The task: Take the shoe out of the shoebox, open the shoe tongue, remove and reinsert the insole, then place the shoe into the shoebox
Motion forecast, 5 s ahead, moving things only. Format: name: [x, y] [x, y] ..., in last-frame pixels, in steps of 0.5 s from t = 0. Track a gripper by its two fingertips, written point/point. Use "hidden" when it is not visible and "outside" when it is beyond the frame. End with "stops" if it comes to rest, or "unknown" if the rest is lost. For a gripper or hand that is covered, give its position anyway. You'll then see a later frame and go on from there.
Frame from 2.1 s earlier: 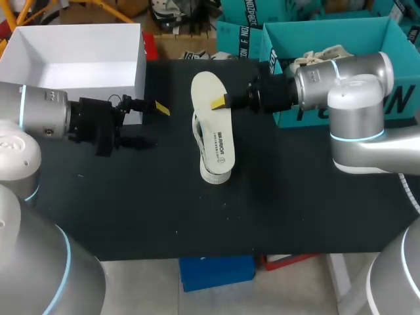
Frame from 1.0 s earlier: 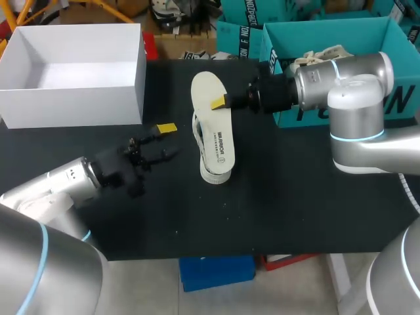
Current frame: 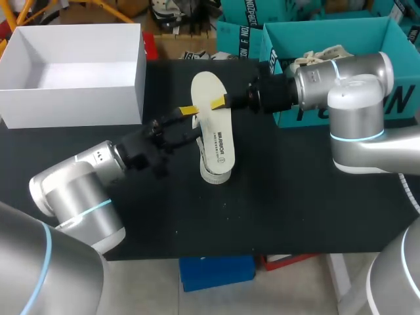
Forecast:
white insole with blue underside: [214, 122] [214, 122] [214, 123] [211, 133] [193, 166] [179, 182] [173, 188] [170, 190] [169, 190] [170, 189] [180, 183]
robot's left gripper: [199, 108]/[204, 125] [205, 106]/[209, 120] [208, 111]/[209, 112] [207, 120]/[207, 120] [188, 154]/[188, 155] [175, 170]/[175, 171] [170, 175]/[170, 176] [168, 175]/[168, 176] [170, 176]/[170, 177] [171, 175]/[170, 176] [181, 166]/[181, 167]
robot's right gripper: [210, 107]/[211, 108] [210, 107]/[211, 108] [210, 107]/[211, 108] [213, 103]/[217, 112] [228, 112]/[241, 128] [238, 120]/[260, 137] [251, 123]/[282, 139] [255, 126]/[290, 140] stops

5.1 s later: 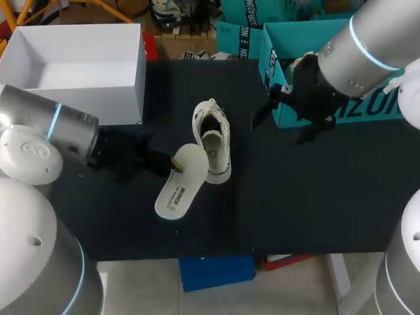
white insole with blue underside: [182, 181] [194, 176] [204, 171] [209, 164] [211, 157] [214, 150] [214, 150] [216, 148] [218, 145] stops
robot's left gripper: [183, 167]/[183, 168] [198, 163]/[197, 164] [206, 159]/[205, 159] [210, 152]/[209, 153] [210, 147]/[209, 147] [219, 140]/[218, 141] [215, 137]/[214, 137] [218, 131]/[217, 132] [213, 128]/[212, 129] [224, 124]/[216, 133] [227, 131]/[219, 139]

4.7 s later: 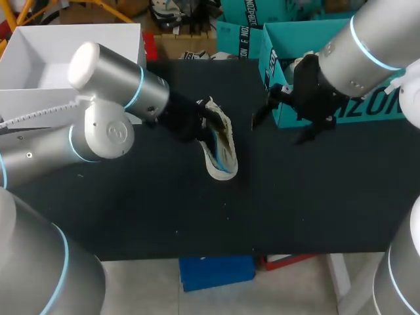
white insole with blue underside: [220, 144] [221, 144] [222, 144] [222, 142] [221, 140] [223, 139] [224, 140] [226, 140] [228, 139] [231, 139] [231, 141]
robot's left gripper: [226, 124]/[217, 133] [225, 135]/[218, 142] [222, 143]/[221, 144] [219, 138]/[218, 139] [217, 135]/[217, 135] [216, 129]/[216, 130] [229, 126]/[221, 134] [235, 123]/[218, 141] [230, 135]/[228, 137] [235, 140]/[234, 141] [239, 138]/[231, 146]

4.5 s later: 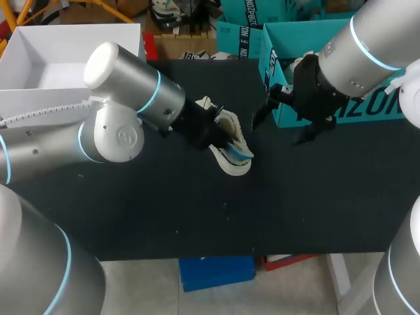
robot's left gripper: [235, 140]/[234, 141] [239, 138]/[231, 146] [238, 126]/[225, 142] [231, 137]/[231, 138] [234, 140]/[233, 141] [229, 134]/[229, 134] [226, 128]/[225, 129] [220, 124]/[220, 125] [228, 118]/[221, 128] [223, 116]/[206, 142] [211, 118]/[198, 141]

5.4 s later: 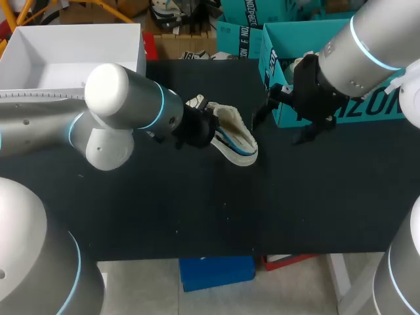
white insole with blue underside: [230, 133] [230, 134] [222, 137] [212, 140] [202, 143] [200, 143] [201, 143] [203, 140] [207, 139] [207, 136] [211, 137]
white canvas shoe: [221, 131] [222, 131] [217, 133] [210, 135] [204, 137] [203, 138] [203, 138] [203, 137] [207, 135] stops
robot's left gripper: [220, 122]/[212, 135] [219, 127]/[219, 128] [208, 134]/[207, 135] [194, 127]/[194, 127] [192, 129]/[191, 130] [203, 126]/[186, 139] [196, 142]/[184, 154] [198, 150]/[197, 151] [201, 146]/[199, 147] [203, 145]/[203, 146] [212, 146]/[211, 147]

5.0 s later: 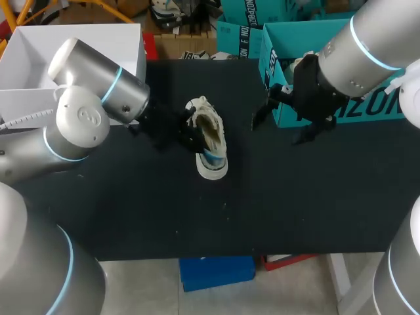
white canvas shoe: [207, 137] [209, 135] [209, 135] [209, 136] [209, 136] [209, 136] [209, 134] [209, 130] stops
robot's left gripper: [212, 146]/[211, 147] [213, 145]/[212, 146] [213, 140]/[212, 141] [216, 138]/[211, 143] [226, 126]/[207, 147] [217, 138]/[212, 143] [215, 138]/[213, 140] [212, 132]/[210, 133] [217, 127]/[211, 133] [227, 117]/[208, 142] [218, 134]/[213, 140]

